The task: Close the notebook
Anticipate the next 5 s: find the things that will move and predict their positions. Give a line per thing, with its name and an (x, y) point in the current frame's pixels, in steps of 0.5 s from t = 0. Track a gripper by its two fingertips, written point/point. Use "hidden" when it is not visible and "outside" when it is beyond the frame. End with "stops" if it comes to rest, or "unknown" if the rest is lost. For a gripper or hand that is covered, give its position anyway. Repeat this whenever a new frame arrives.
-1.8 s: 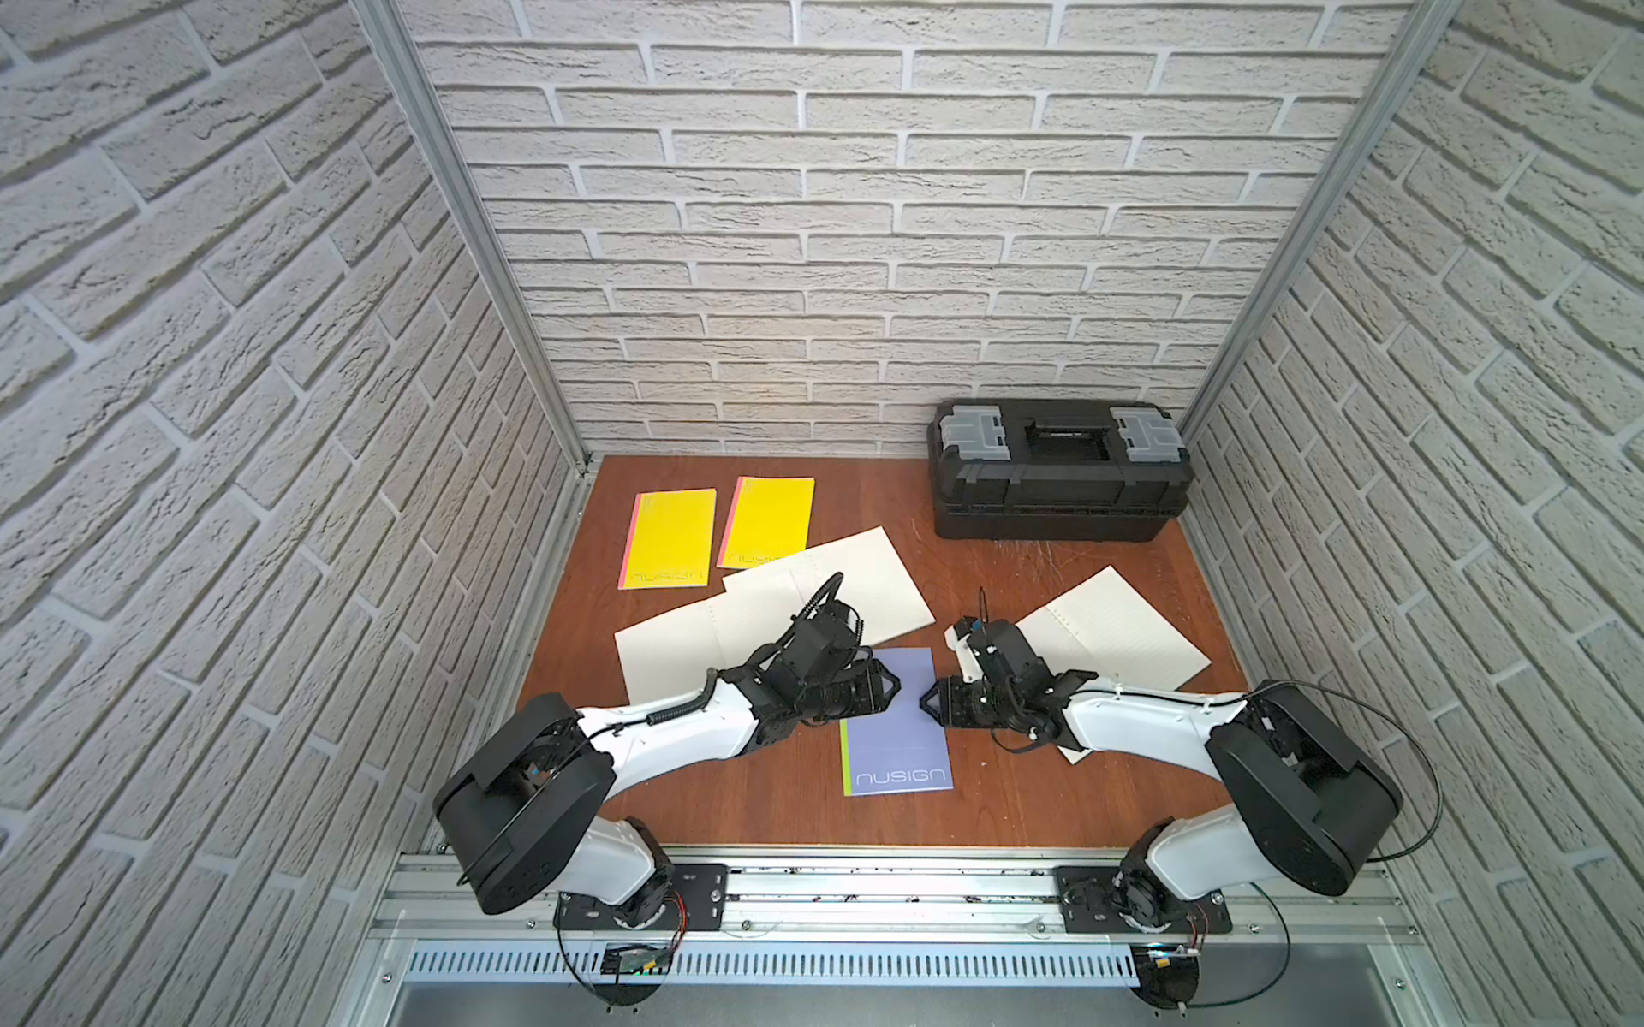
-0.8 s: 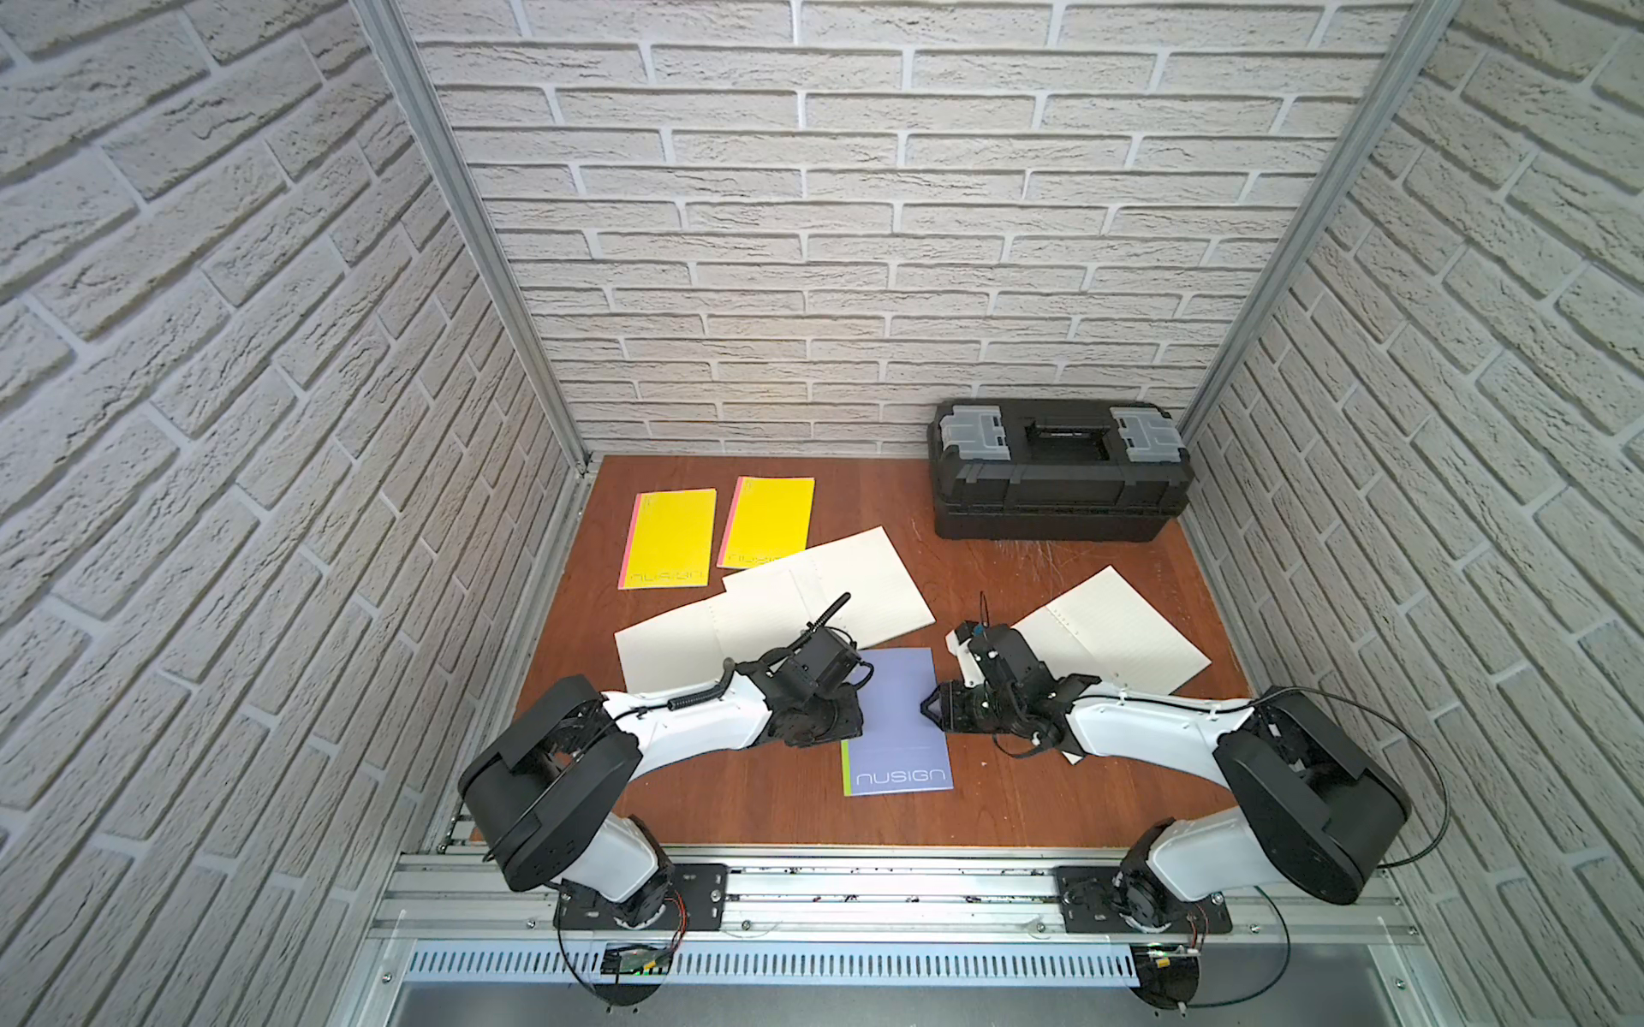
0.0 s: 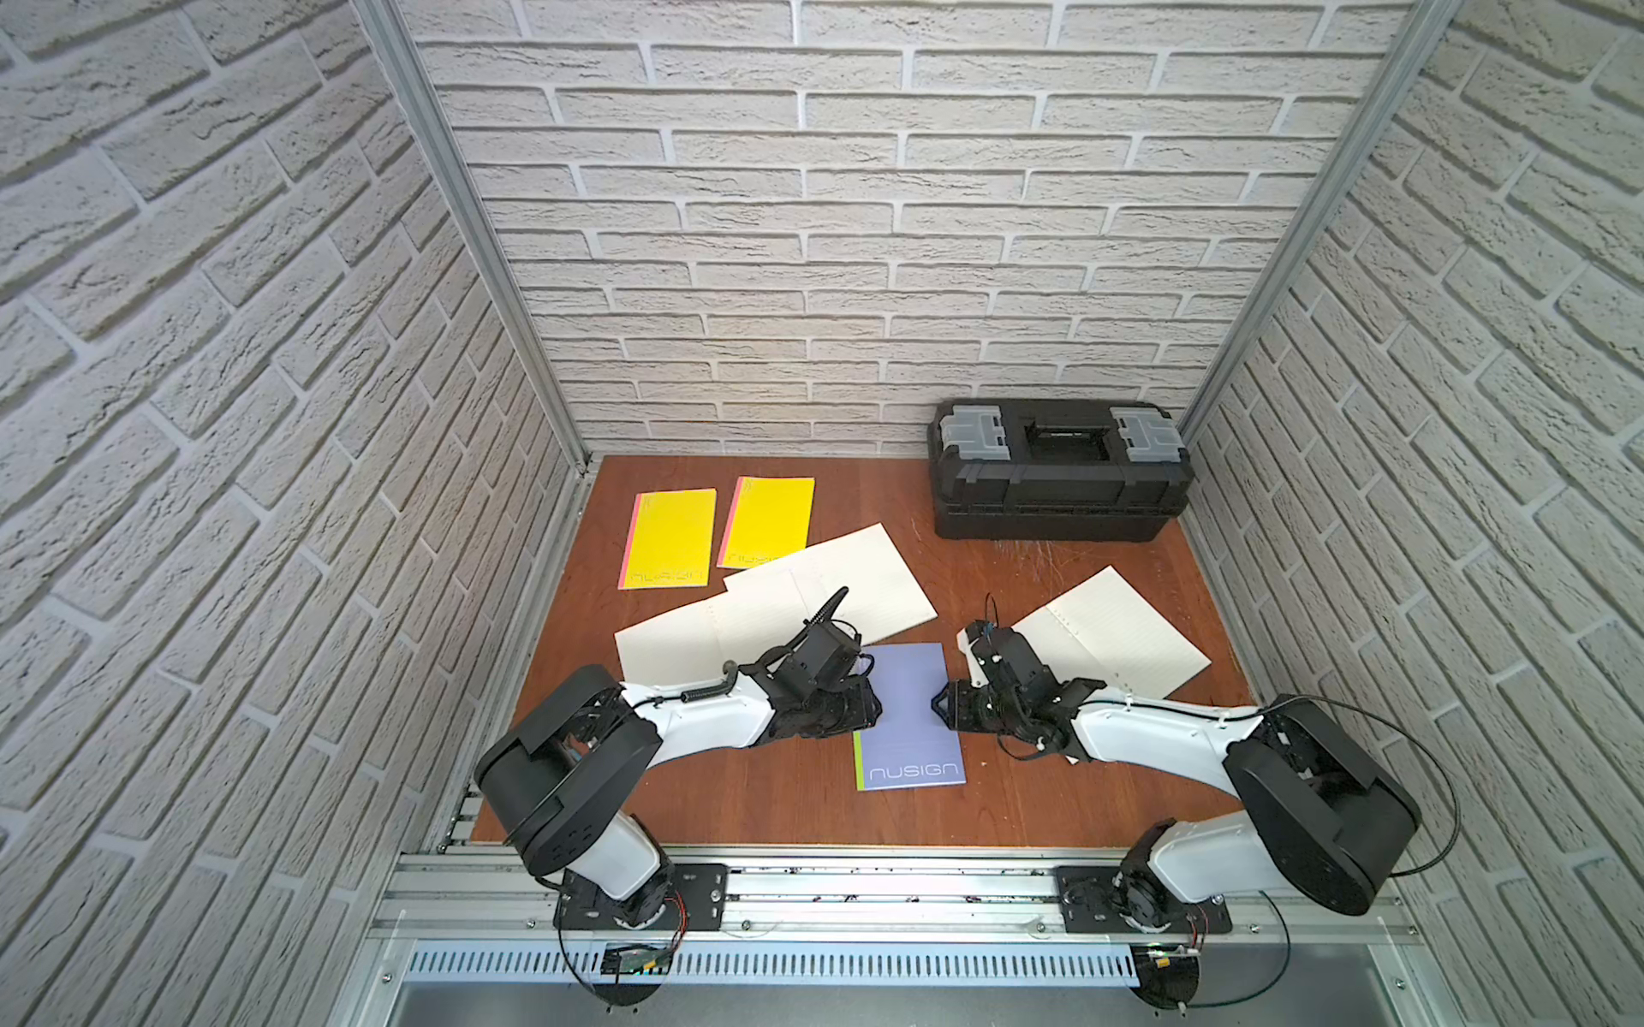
purple notebook: (904, 716) (917, 711) (923, 707) (925, 703) (925, 699) (932, 689) (930, 688) (909, 705) (898, 702) (881, 668) (854, 612)
robot's left gripper: (855, 718)/(882, 711) (866, 716)/(891, 708) (874, 715)/(898, 705) (874, 714)/(898, 704) (883, 698)/(906, 689) (915, 672)/(935, 666) (915, 683)/(935, 678) (877, 707)/(897, 704) (878, 701)/(881, 701) (869, 675)/(872, 675) (834, 611)/(836, 610)
robot's right gripper: (932, 709)/(950, 710) (939, 700)/(957, 702) (944, 694)/(962, 696) (944, 693)/(962, 695) (944, 692)/(962, 694) (936, 693)/(953, 695) (925, 699)/(942, 701) (917, 709)/(935, 710) (916, 713)/(934, 714) (937, 715)/(961, 716) (920, 668)/(943, 667)

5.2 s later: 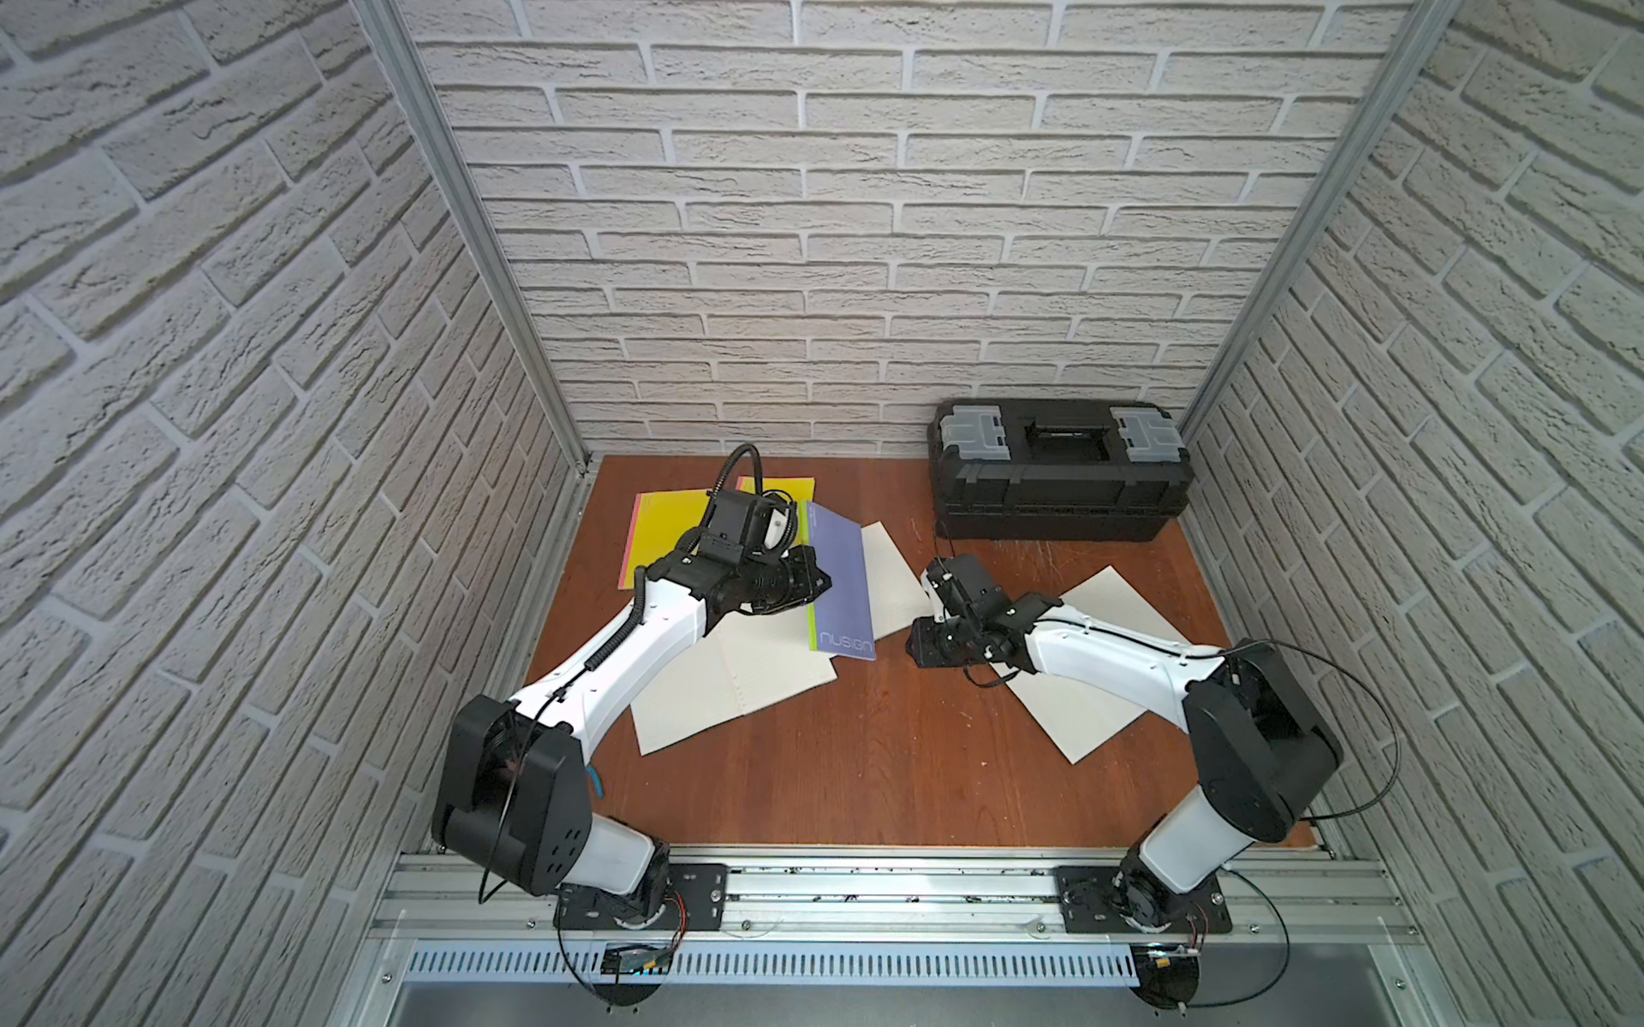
purple notebook: (840, 583) (794, 529) (782, 509) (773, 499) (775, 499) (784, 493) (799, 487) (824, 485) (847, 491) (856, 505) (858, 514)
open white notebook: (830, 596) (830, 596) (830, 596) (830, 596) (831, 597) (835, 607) (841, 627) (845, 638) (851, 645) stops
robot's left gripper: (826, 583)/(828, 582) (784, 532)/(786, 531) (768, 511)/(770, 510) (763, 504)/(765, 502) (764, 503)/(766, 502) (773, 501)/(775, 499) (790, 489)/(791, 488) (815, 487)/(816, 486) (838, 489)/(839, 488) (849, 504)/(850, 503) (846, 513)/(851, 508)
robot's right gripper: (908, 648)/(929, 647) (863, 610)/(882, 608) (833, 600)/(849, 599) (828, 609)/(843, 608) (830, 617)/(845, 616) (836, 635)/(851, 634) (843, 656)/(857, 656) (846, 666)/(860, 666) (847, 675)/(861, 676) stops

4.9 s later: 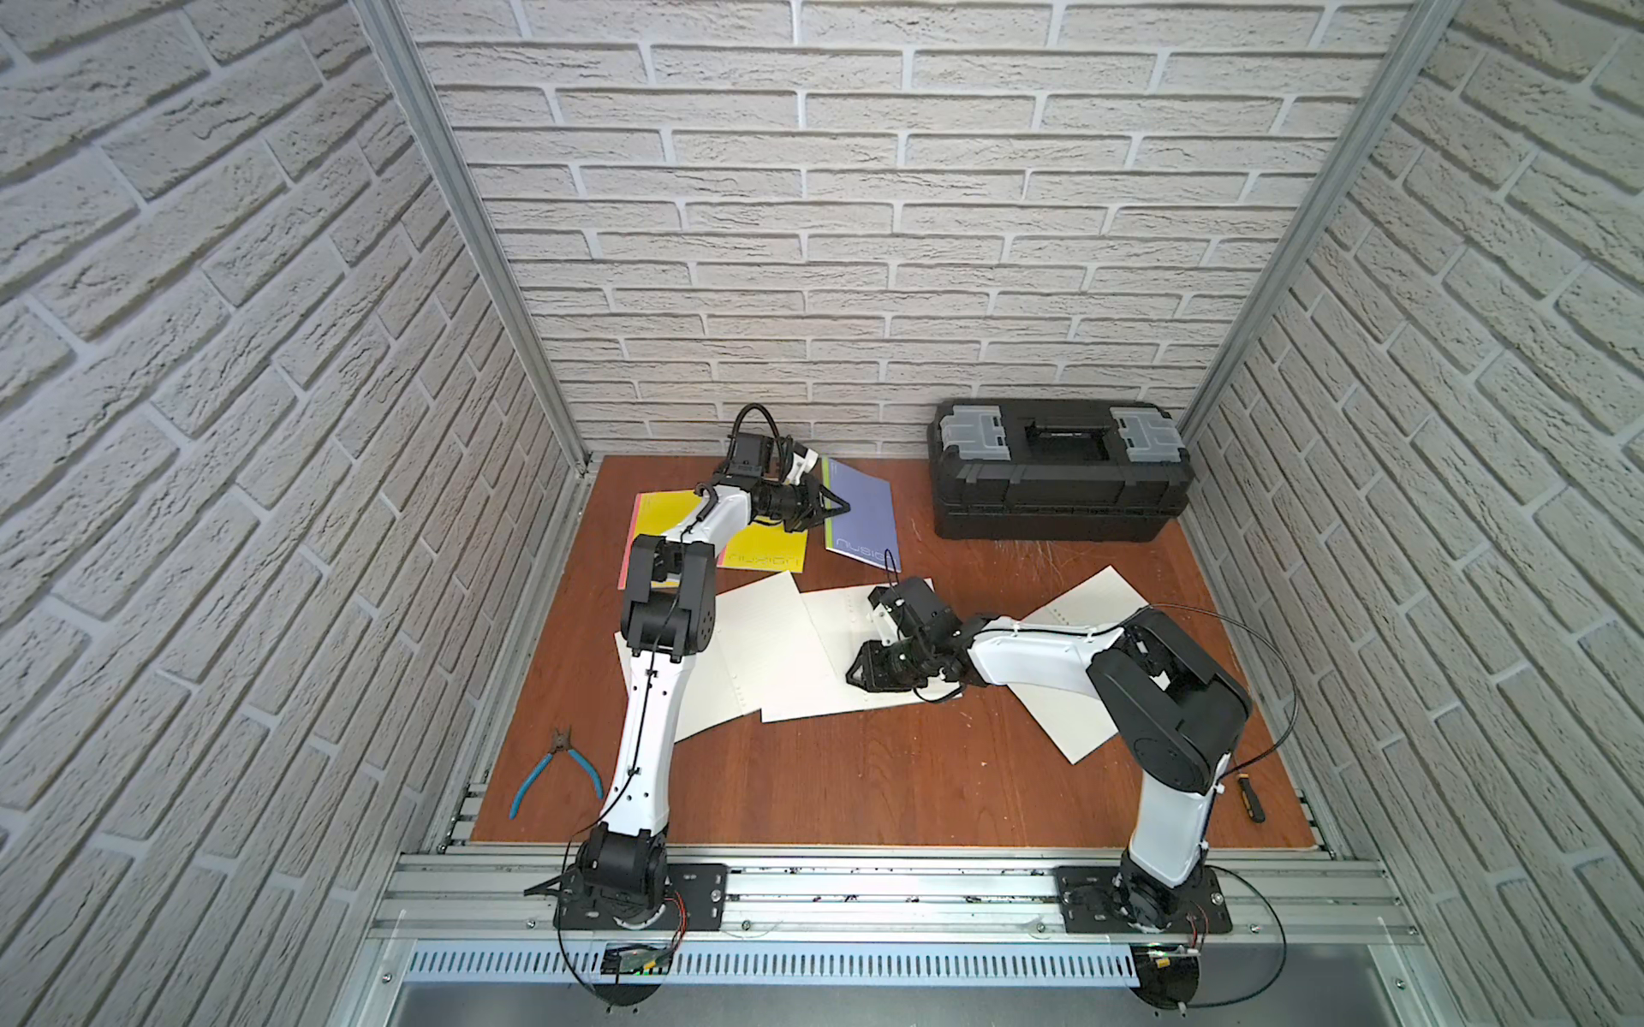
robot's left gripper: (847, 510)/(851, 507) (841, 514)/(849, 507) (840, 508)/(850, 501) (828, 524)/(840, 518) (832, 522)/(845, 515) (826, 524)/(840, 518) (801, 519)/(821, 514) (744, 567)/(769, 561) (686, 643)/(713, 629) (654, 699)/(682, 677) (636, 720)/(663, 693)
robot's right gripper: (847, 681)/(861, 681) (847, 681)/(861, 681) (847, 681)/(861, 681) (847, 681)/(861, 681) (847, 681)/(861, 681) (847, 681)/(861, 681) (847, 680)/(862, 681) (850, 679)/(869, 677) (833, 659)/(856, 656) (807, 652)/(830, 647) (808, 648)/(834, 645)

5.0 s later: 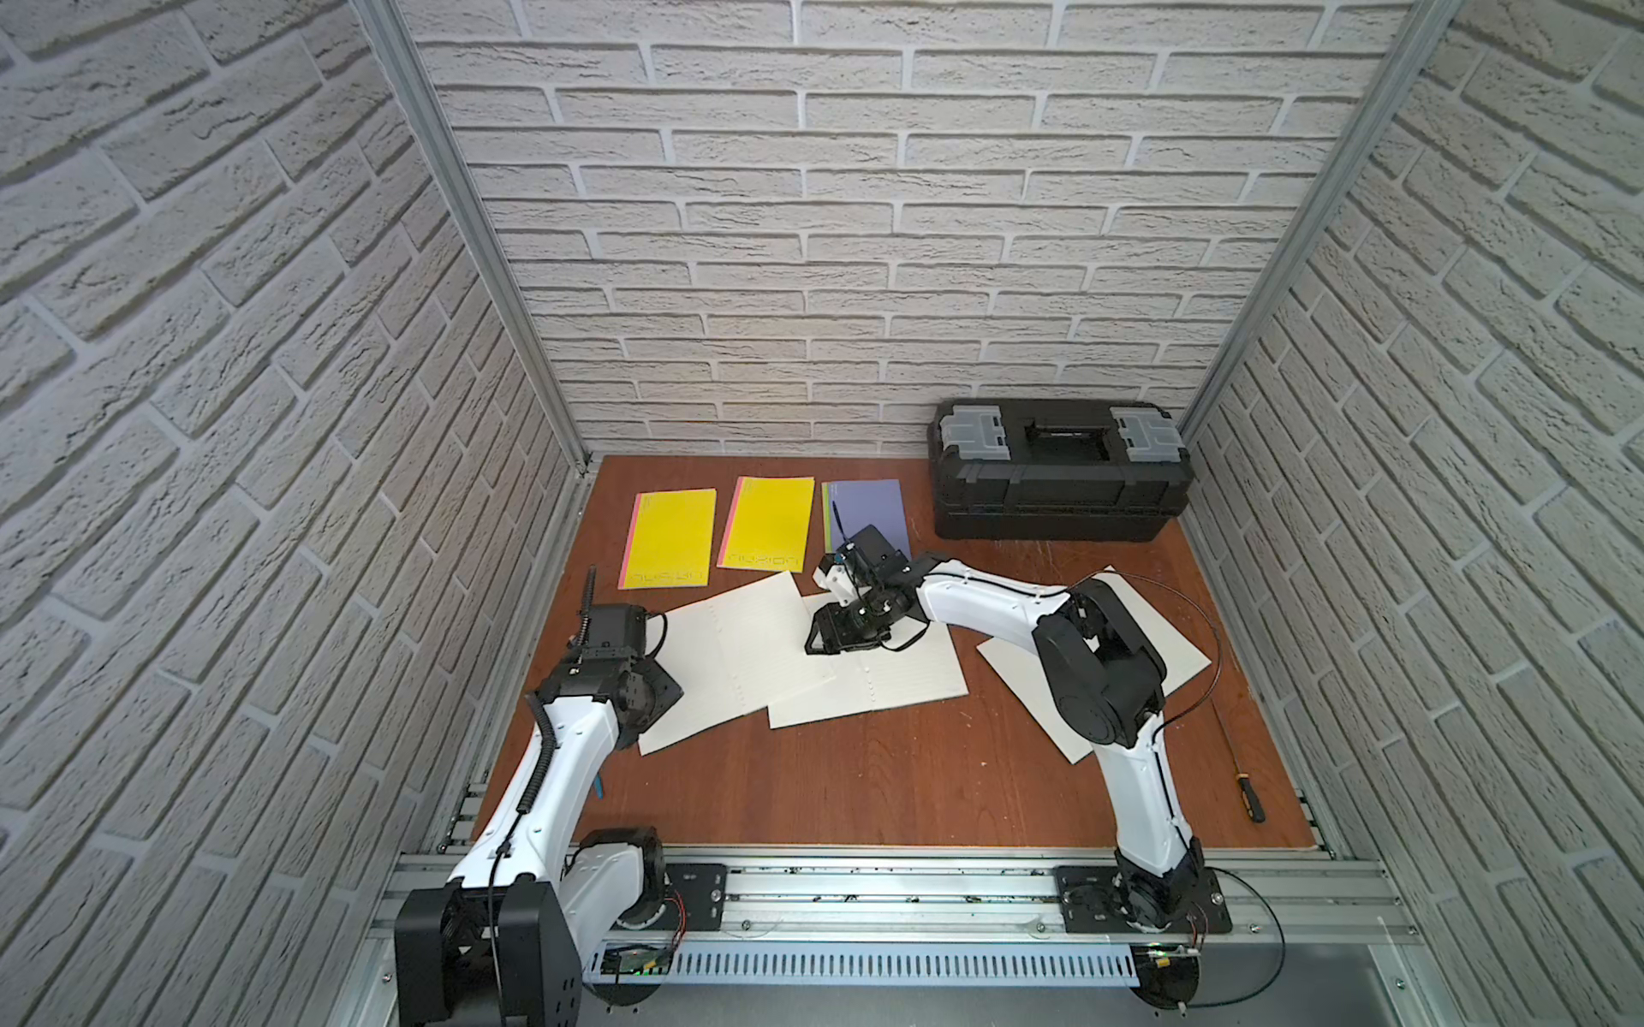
robot's left gripper: (636, 720)/(663, 693) (616, 721)/(641, 691) (623, 696)/(645, 668) (625, 697)/(648, 670) (632, 695)/(654, 668) (626, 698)/(649, 672) (629, 691)/(653, 667) (650, 671)/(672, 649) (665, 651)/(686, 628) (656, 665)/(679, 641) (648, 675)/(673, 650)

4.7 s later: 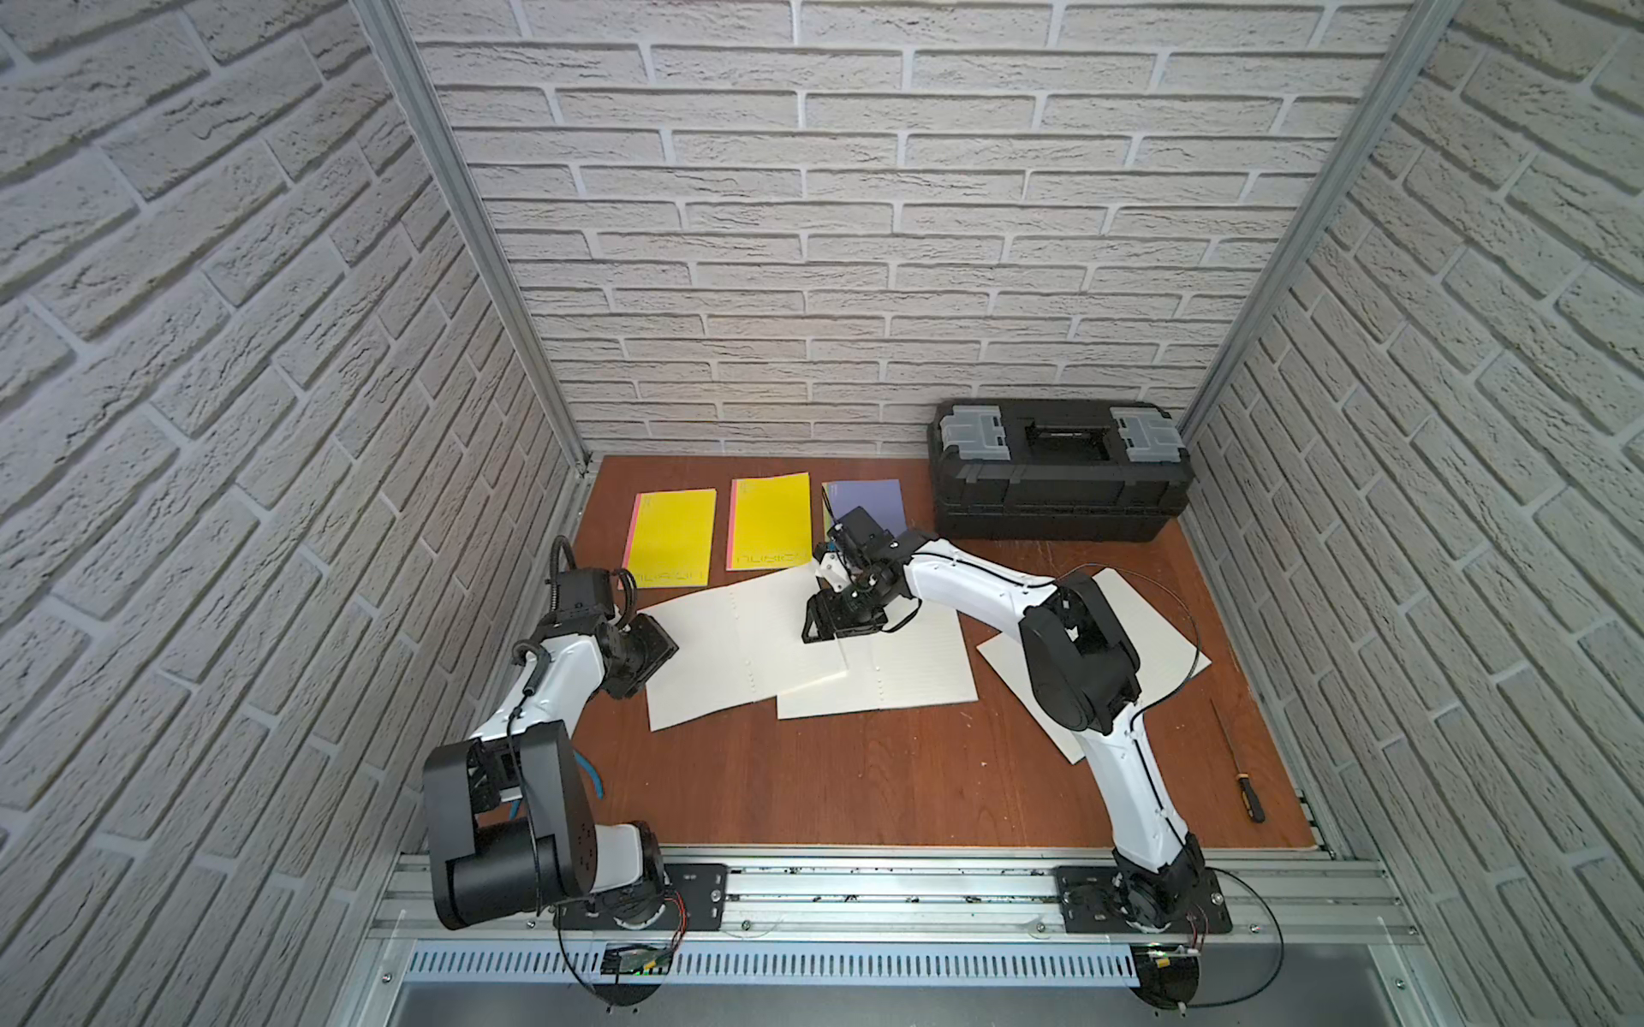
robot's left gripper: (651, 671)/(675, 647) (649, 678)/(674, 654) (648, 685)/(673, 660) (645, 707)/(671, 682) (649, 705)/(675, 681) (656, 698)/(682, 675) (678, 681)/(702, 659) (697, 662)/(720, 642) (719, 639)/(742, 622) (675, 638)/(702, 619) (640, 646)/(666, 626)

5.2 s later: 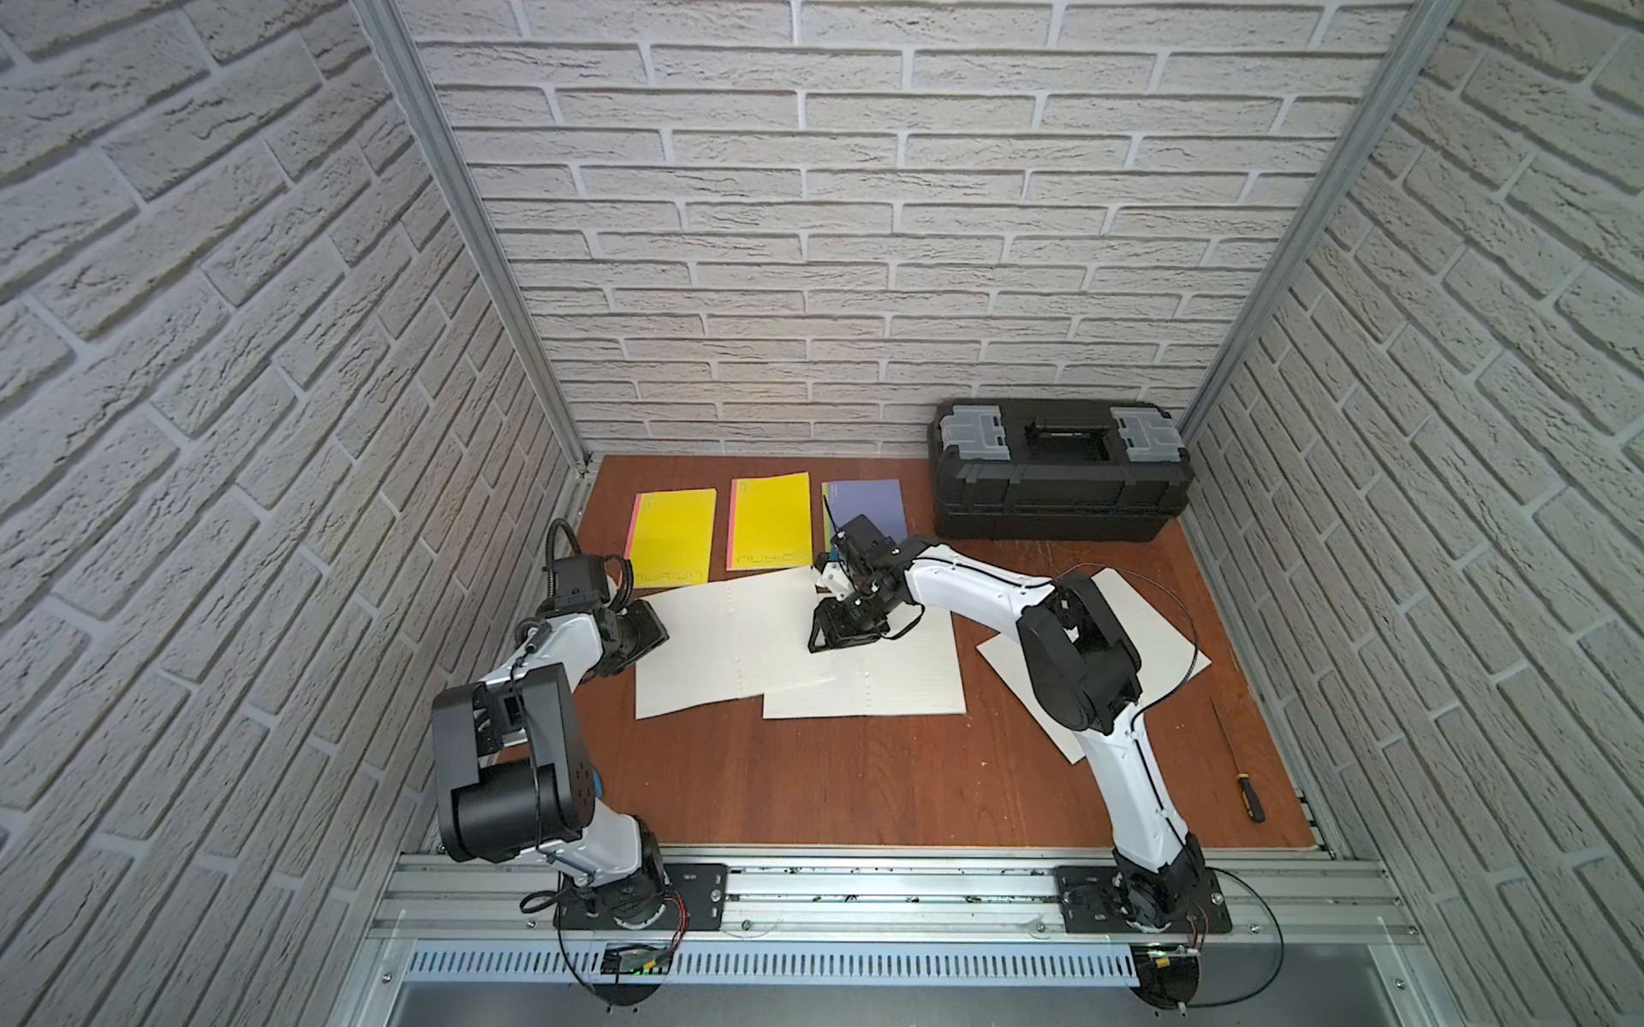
open white notebook: (732, 639) (732, 639) (742, 635) (751, 631) stops
robot's left gripper: (637, 649)/(663, 630) (634, 652)/(661, 635) (635, 645)/(662, 629) (655, 634)/(682, 620) (669, 633)/(695, 619) (669, 633)/(695, 619) (669, 633)/(695, 620) (670, 633)/(696, 620) (676, 633)/(701, 619) (696, 628)/(720, 615) (703, 631)/(728, 618)

